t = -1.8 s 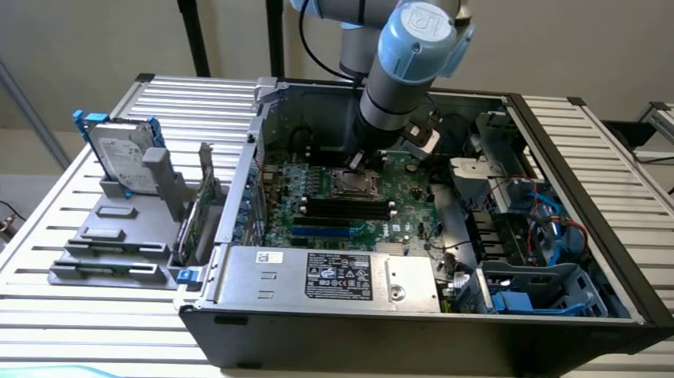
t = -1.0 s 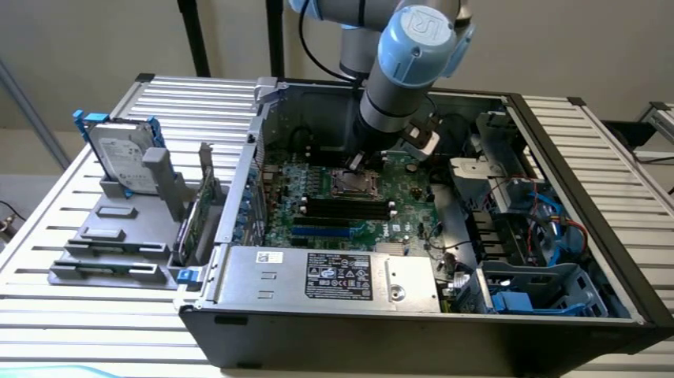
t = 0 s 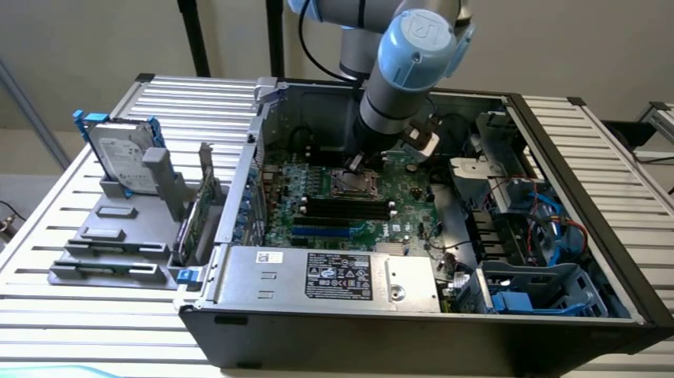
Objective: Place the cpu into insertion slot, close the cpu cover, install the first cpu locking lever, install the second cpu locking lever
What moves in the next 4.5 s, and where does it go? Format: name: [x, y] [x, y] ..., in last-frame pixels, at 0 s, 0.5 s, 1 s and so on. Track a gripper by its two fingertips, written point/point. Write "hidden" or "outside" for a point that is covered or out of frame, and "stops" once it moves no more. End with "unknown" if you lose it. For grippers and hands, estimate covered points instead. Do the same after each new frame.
gripper: [358, 169]/[358, 169] [358, 168]/[358, 168] [357, 165]/[358, 165] [351, 164]/[351, 164] [344, 165]/[345, 164] stops

